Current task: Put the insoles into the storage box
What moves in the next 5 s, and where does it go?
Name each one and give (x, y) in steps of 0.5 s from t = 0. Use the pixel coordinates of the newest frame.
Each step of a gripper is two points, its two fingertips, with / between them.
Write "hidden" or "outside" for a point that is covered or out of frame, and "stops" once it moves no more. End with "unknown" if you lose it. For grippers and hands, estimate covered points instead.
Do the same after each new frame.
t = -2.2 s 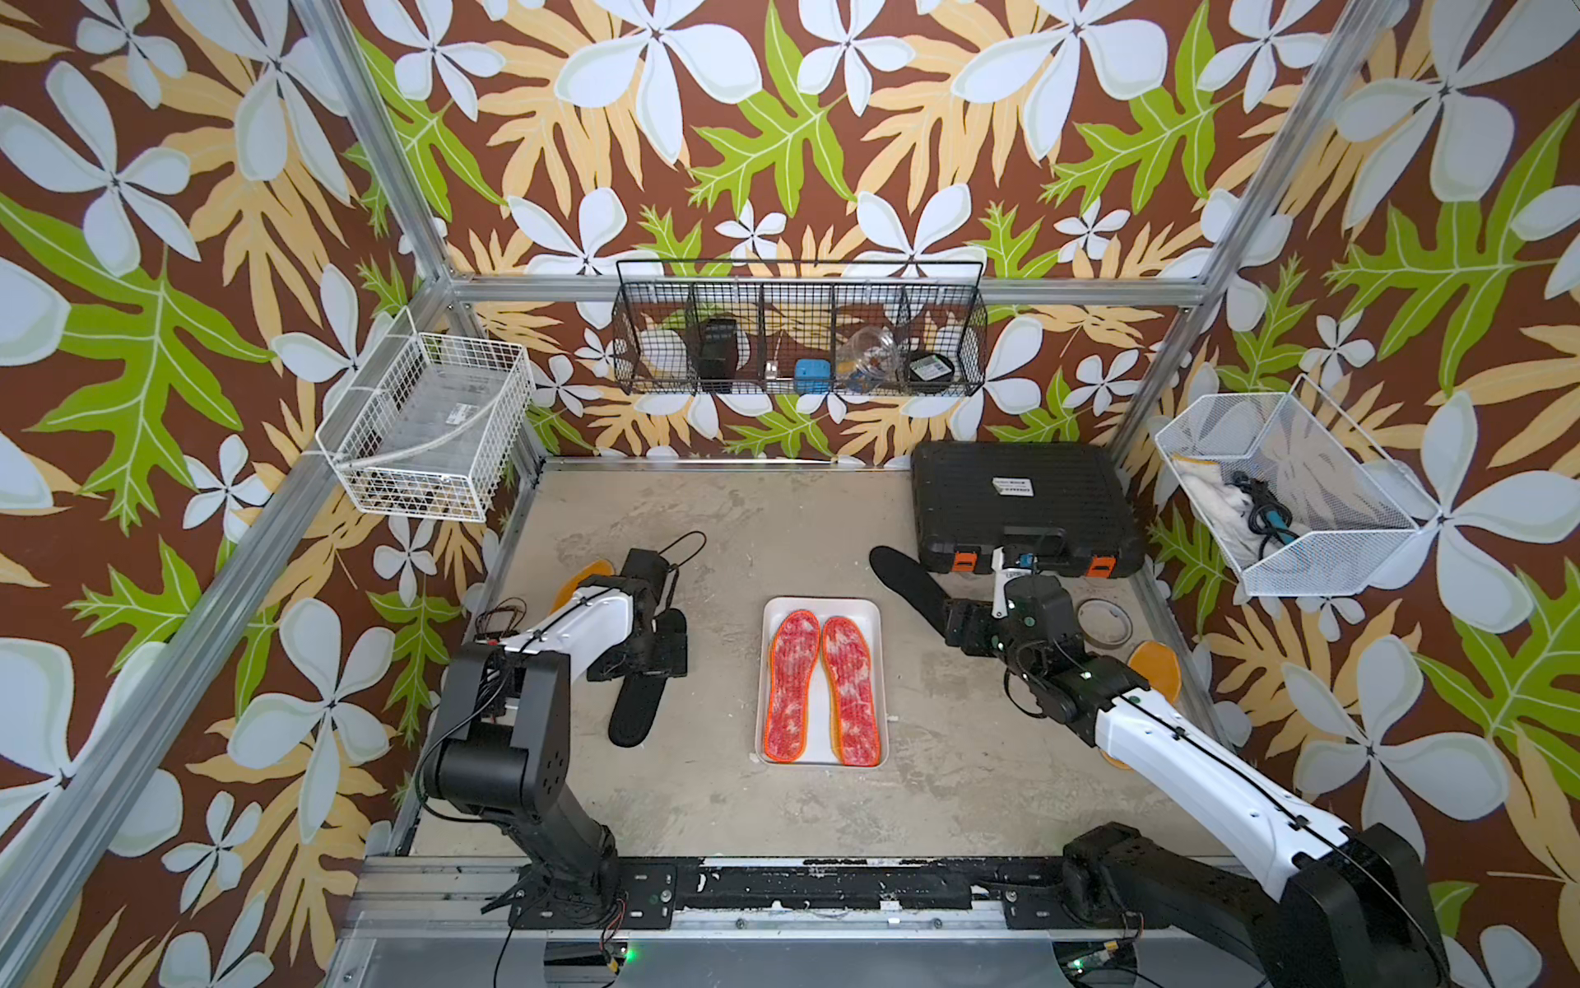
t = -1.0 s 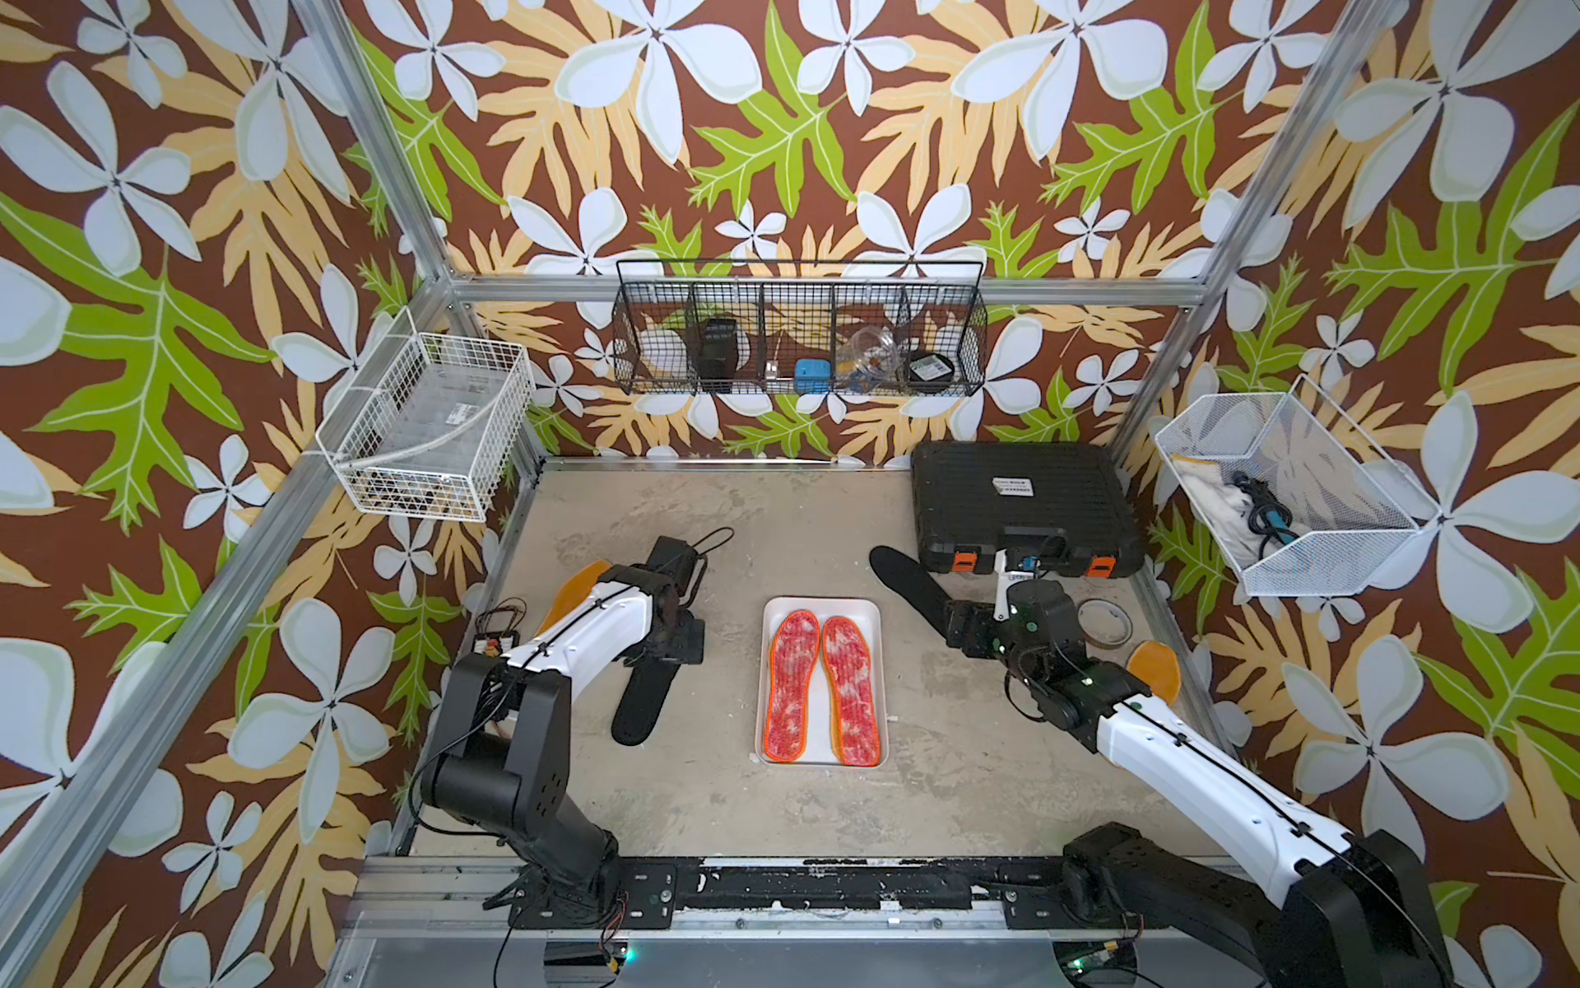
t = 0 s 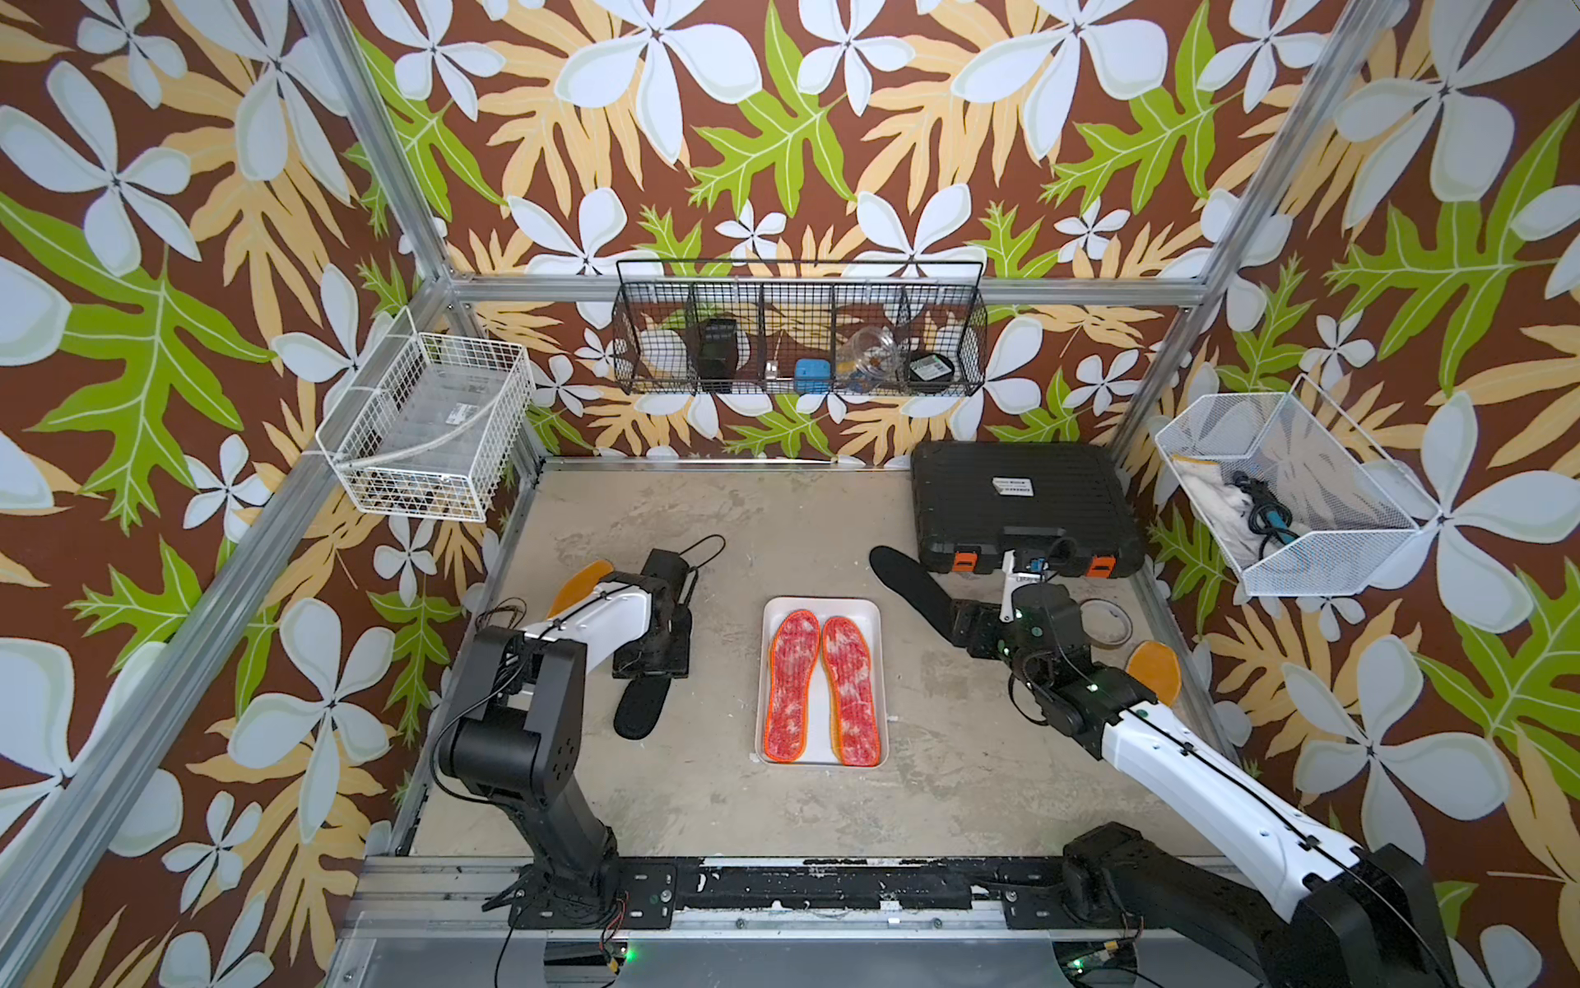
black insole: (652, 669) (649, 630) (748, 632) (793, 667) (788, 681) stops
robot's left gripper: (636, 674)/(675, 673) (633, 631)/(674, 627) (733, 627)/(776, 625) (776, 670)/(819, 665) (766, 689)/(809, 685) (762, 687)/(815, 682) (756, 643)/(816, 637) (735, 631)/(798, 654) (724, 632)/(785, 665) (724, 627)/(787, 656) (714, 626)/(779, 651)
robot's right gripper: (954, 603)/(1006, 609) (952, 604)/(1005, 610) (939, 599)/(989, 604) (924, 610)/(974, 613) (926, 612)/(976, 615) (928, 610)/(979, 613) (932, 598)/(986, 600) (911, 591)/(969, 586) (903, 600)/(956, 589) (898, 594)/(950, 585) (897, 614)/(935, 612)

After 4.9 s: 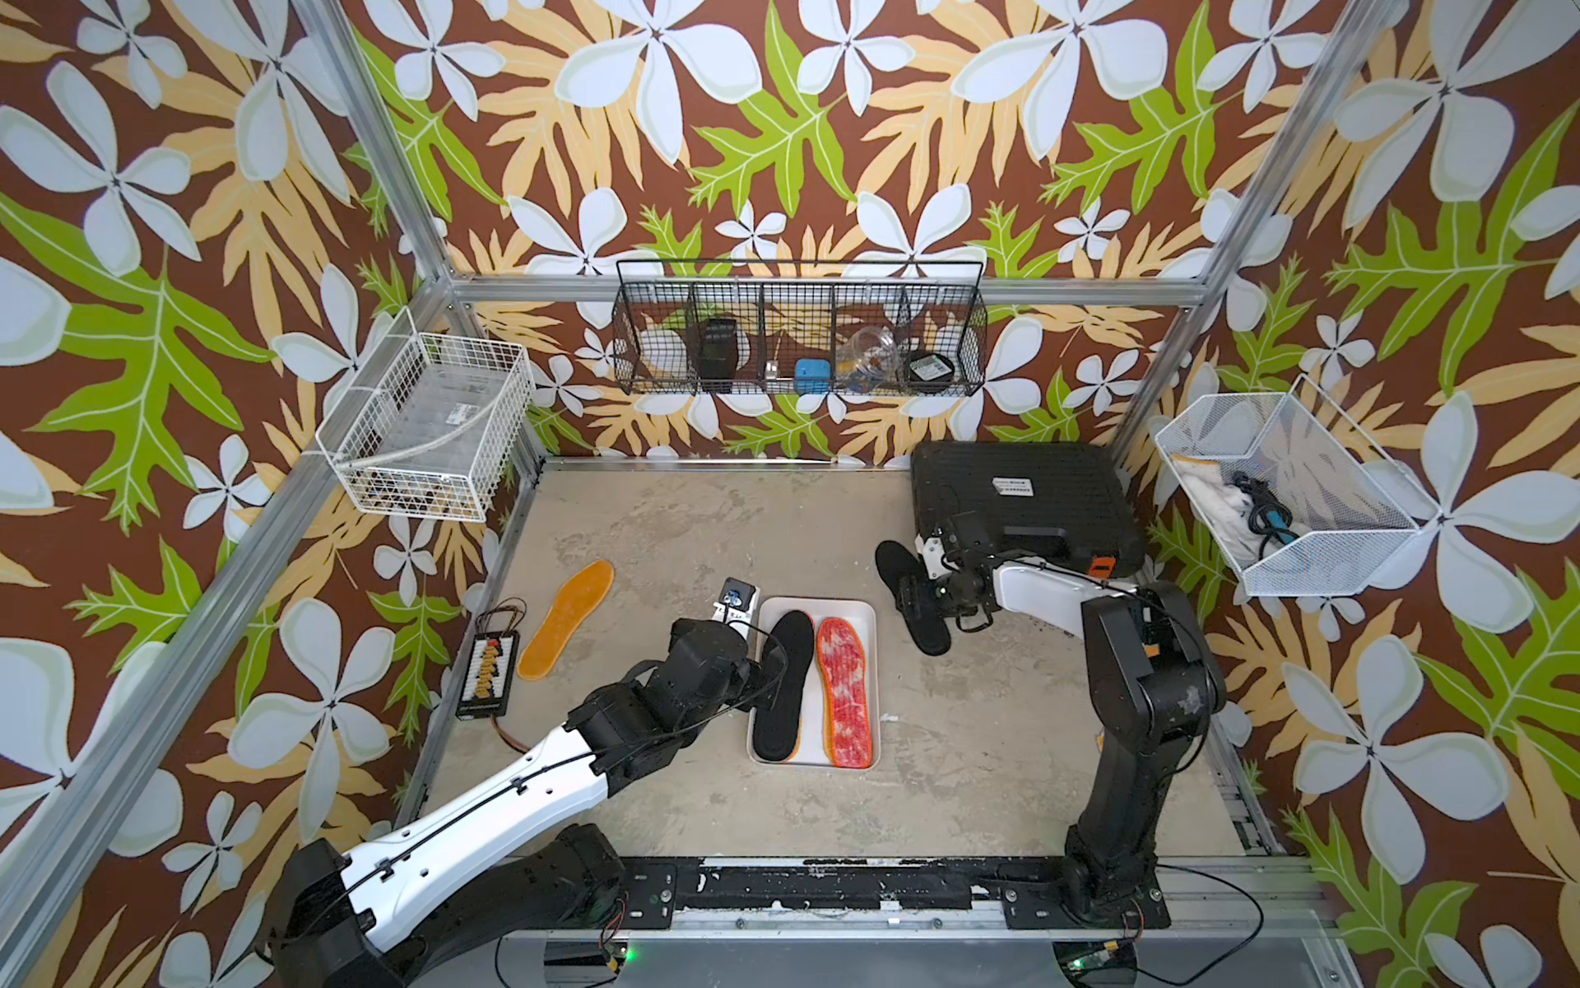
black insole: (913, 598) (905, 600) (906, 603) (906, 603) (901, 600) (907, 597) (897, 592) (875, 627) (853, 662) (847, 677) (847, 686)
robot's right gripper: (897, 608)/(935, 606) (891, 641)/(936, 636) (885, 604)/(936, 600) (878, 599)/(932, 594) (879, 592)/(917, 589) (888, 583)/(924, 580) (867, 581)/(907, 578) (829, 624)/(870, 627) (823, 643)/(864, 646) (821, 659)/(862, 660) (826, 671)/(868, 671)

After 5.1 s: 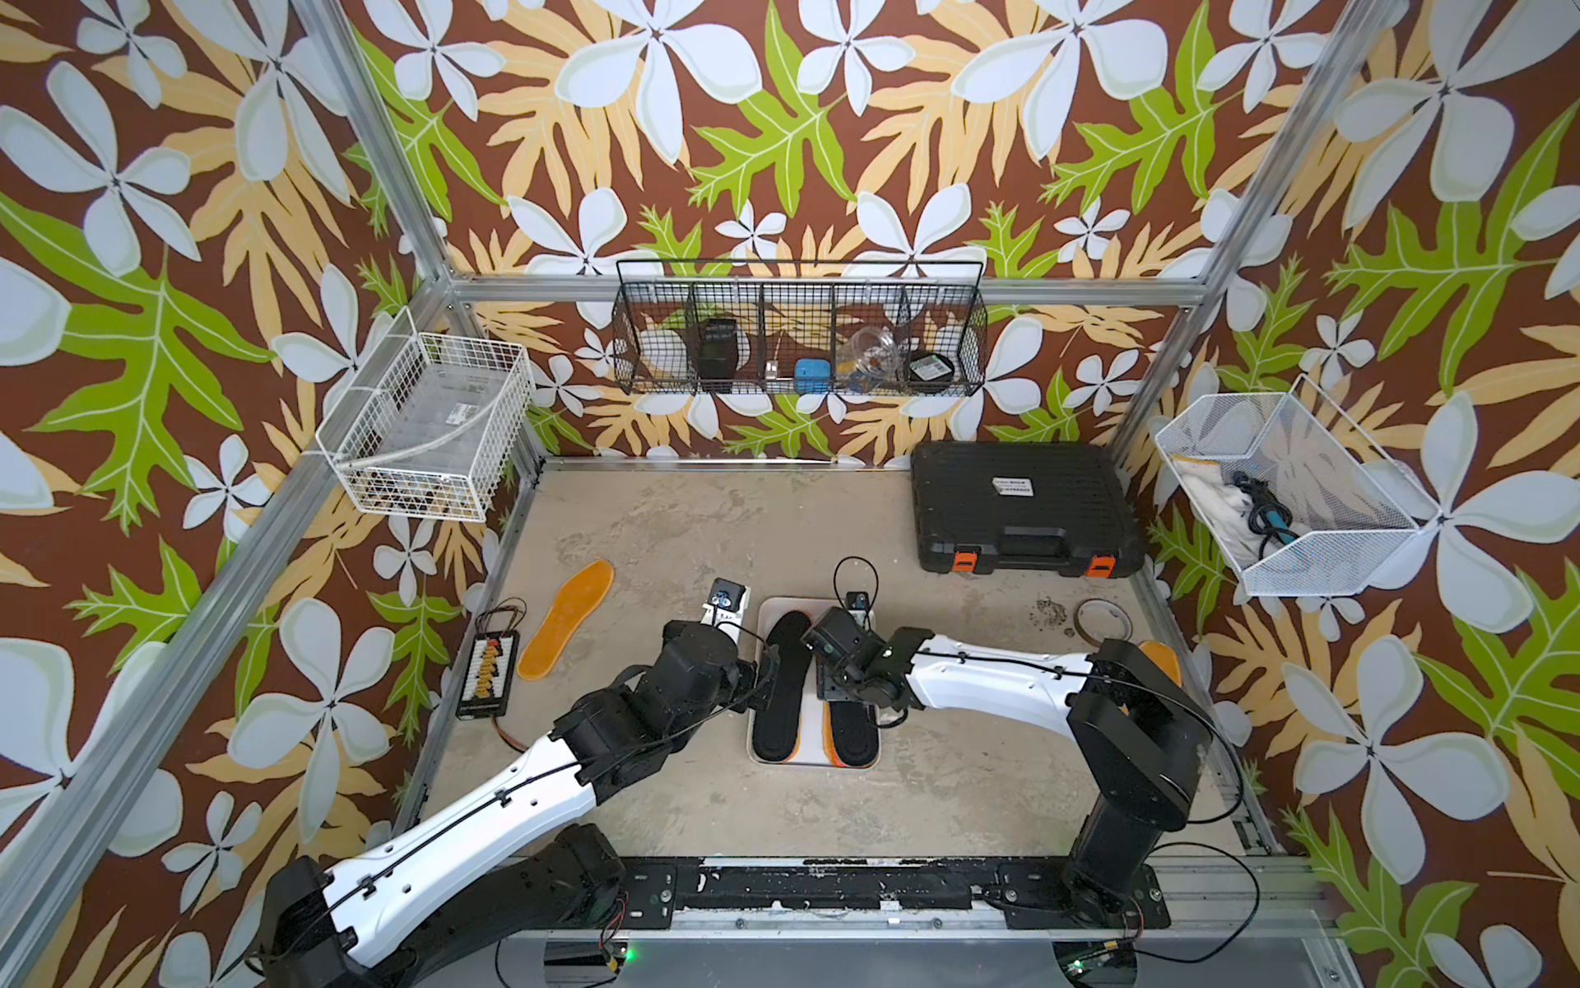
orange insole: (565, 617) (565, 617) hidden (565, 617) (565, 617) (565, 617) (600, 644) (651, 676) (726, 661) stops
robot's left gripper: (709, 627)/(775, 650) (705, 627)/(772, 650) (664, 608)/(731, 616) (583, 586)/(642, 578) (579, 572)/(631, 574) (590, 580)/(593, 580) (594, 583)/(596, 583) (689, 612)/(691, 612) (744, 590)/(768, 585) (668, 623)/(718, 619) (678, 660)/(735, 660)
robot's right gripper: (826, 674)/(869, 674) (818, 664)/(872, 663) (843, 605)/(903, 597) (917, 593)/(975, 594) (932, 584)/(991, 588) stops

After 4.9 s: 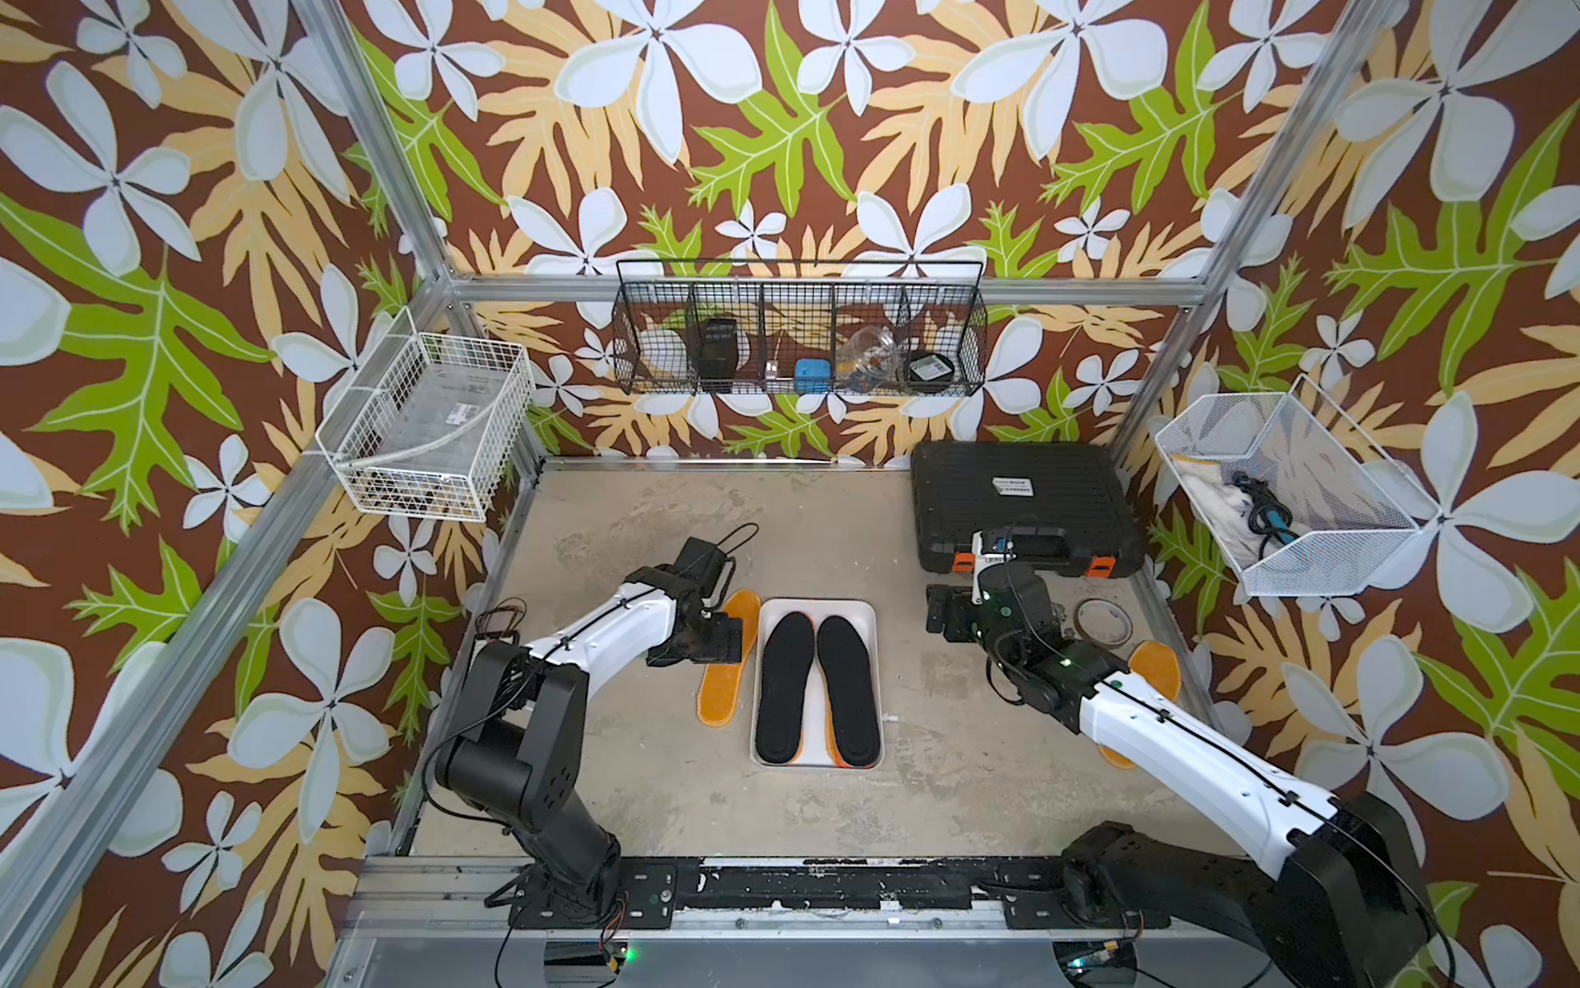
orange insole: (728, 657) (728, 657) (730, 657) (731, 654) (726, 646) (723, 635) (766, 660) (785, 681) stops
robot's left gripper: (678, 655)/(734, 653) (690, 660)/(748, 667) (700, 659)/(753, 664) (710, 650)/(750, 651) (705, 649)/(738, 651) (697, 624)/(732, 624) (749, 645)/(785, 645) (772, 679)/(807, 682) stops
robot's right gripper: (929, 588)/(988, 589) (899, 602)/(953, 593) (862, 621)/(909, 597) (861, 618)/(909, 594) (861, 619)/(908, 595) (859, 619)/(907, 596) (859, 616)/(908, 591) (880, 613)/(935, 593) stops

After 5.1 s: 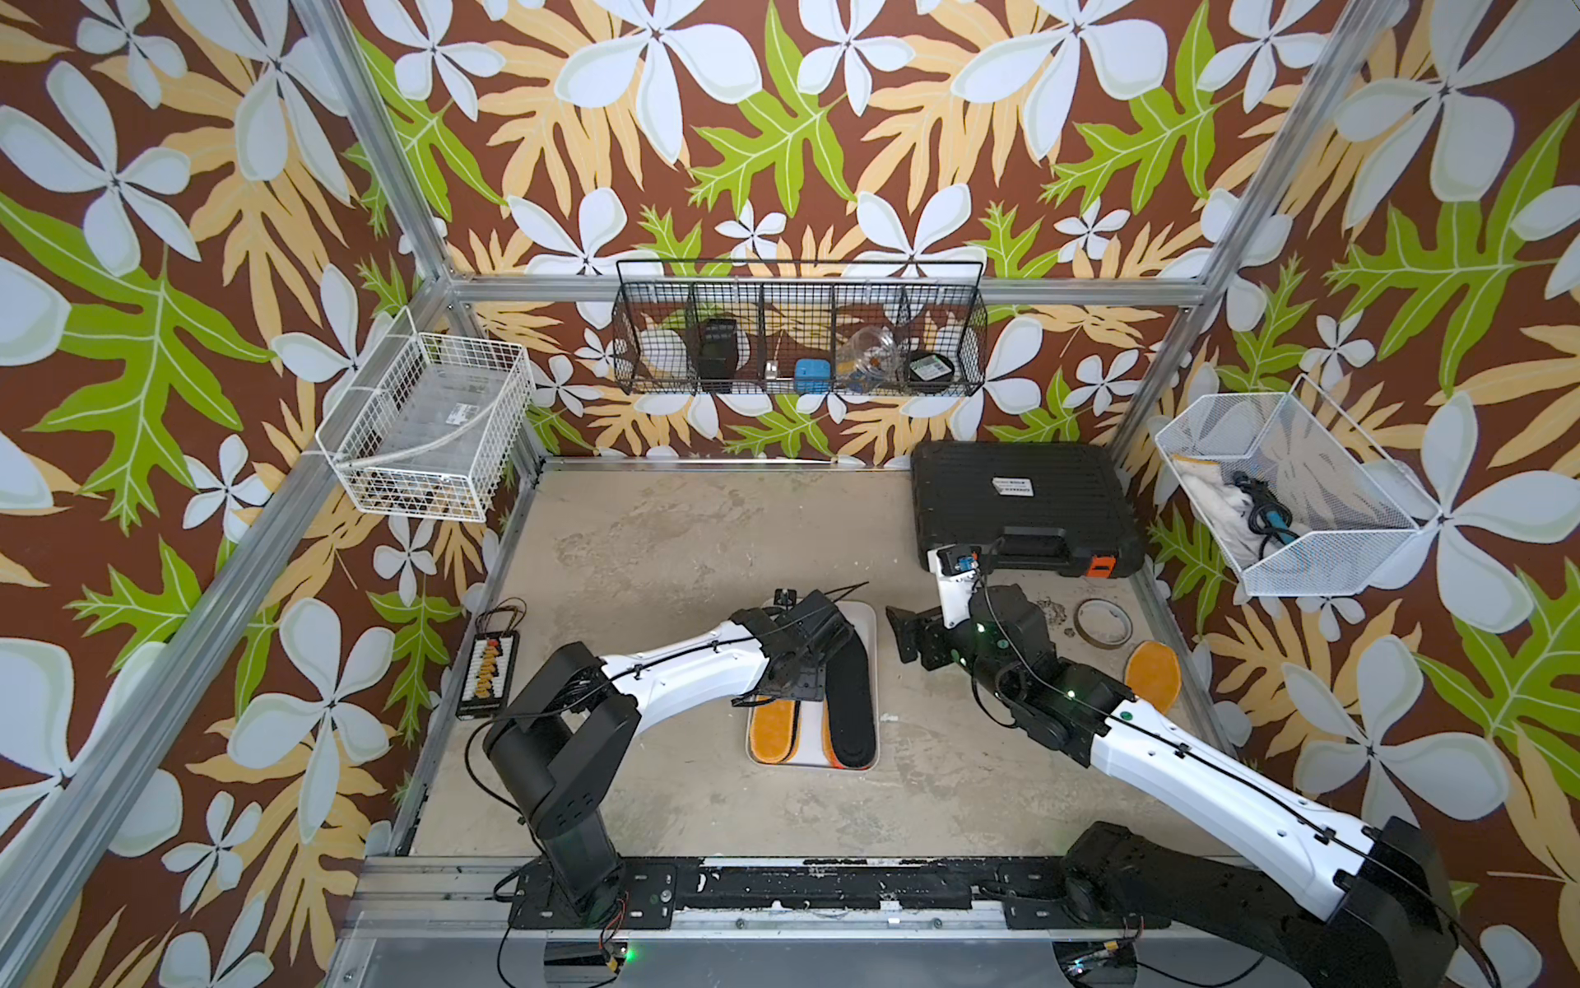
orange insole: (1138, 701) (1138, 701) (1138, 701) (1138, 701) (1138, 701) (1137, 701) (1133, 700) (1136, 701) (1142, 688) (1121, 684) (1052, 666)
robot's left gripper: (758, 678)/(809, 682) (750, 618)/(811, 618) (743, 633)/(798, 650) (749, 640)/(803, 660) (744, 639)/(799, 658) (742, 637)/(796, 656) (735, 635)/(788, 653) (733, 632)/(787, 649) stops
robot's right gripper: (887, 609)/(943, 591) (954, 571)/(1020, 576) (1099, 674)/(1157, 724) (1130, 706)/(1179, 766) (1104, 695)/(1151, 748) (1117, 698)/(1151, 739) (1117, 701)/(1145, 735) (1103, 702)/(1137, 748) (1114, 691)/(1151, 731) (1079, 697)/(1097, 719) (996, 680)/(1012, 696)

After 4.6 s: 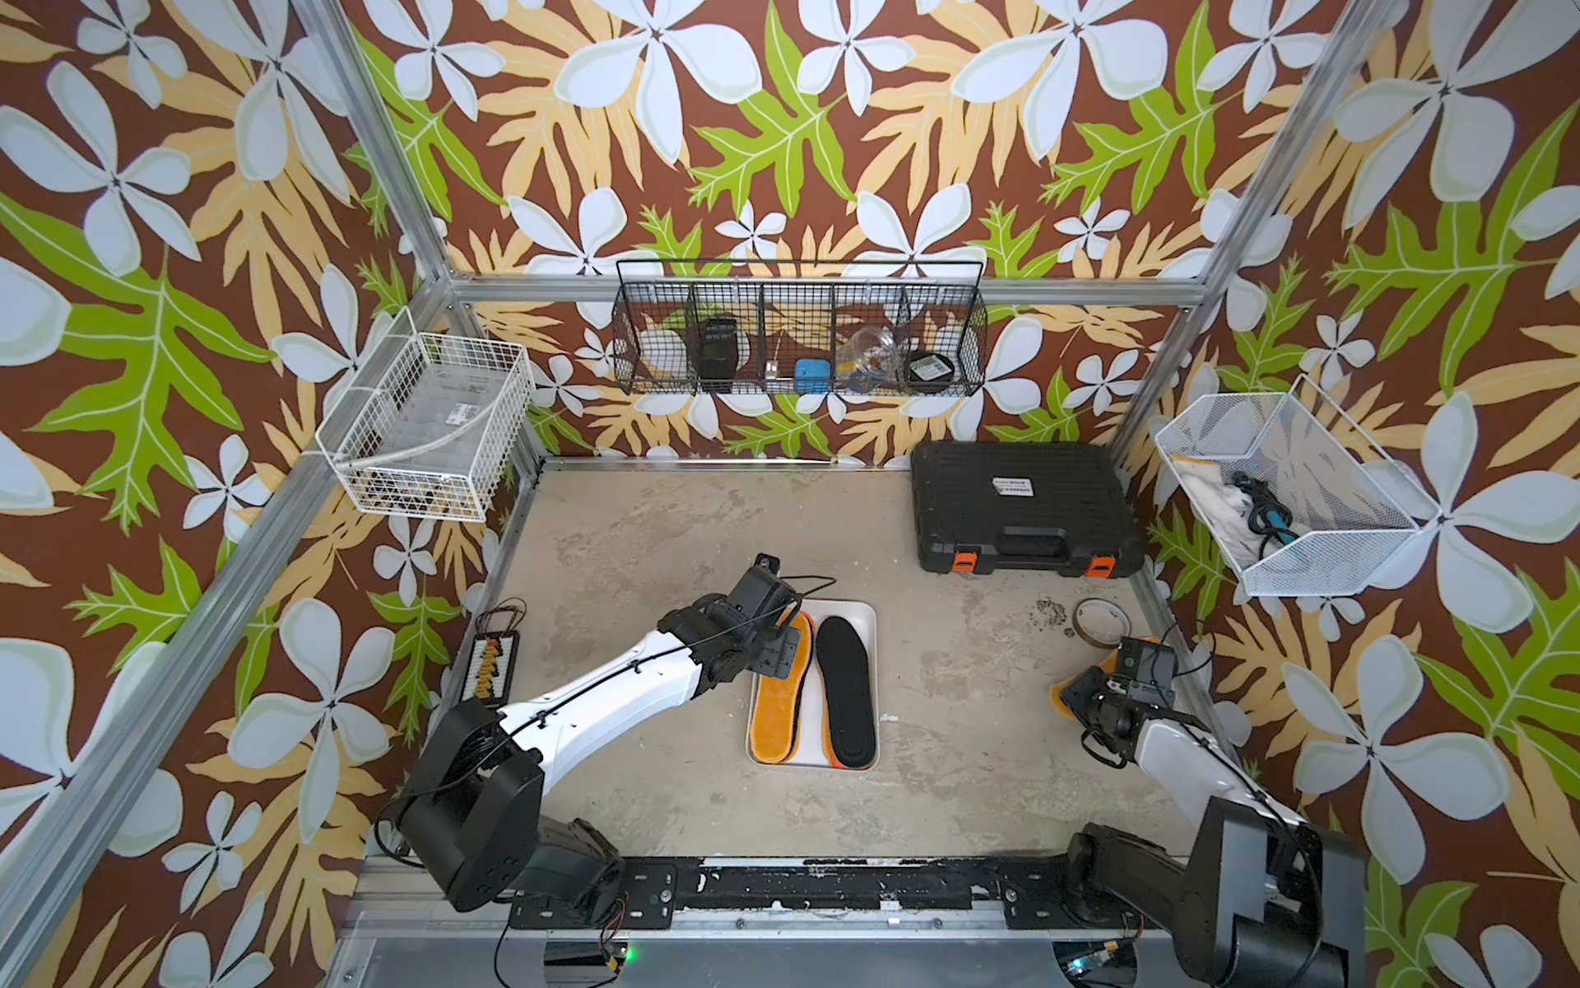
orange insole: (1116, 684) (1040, 666) (993, 678) (1007, 674) (1014, 674) (1013, 671) (1012, 669) (984, 666) (882, 649) (845, 675) (846, 680)
robot's right gripper: (1068, 695)/(1086, 716) (971, 679)/(989, 695) (919, 678)/(961, 705) (965, 679)/(1024, 703) (981, 675)/(1045, 696) (986, 671)/(1038, 691) (994, 671)/(1032, 685) (972, 656)/(1010, 665) (847, 648)/(885, 648) (823, 674)/(861, 675) (829, 677)/(868, 678)

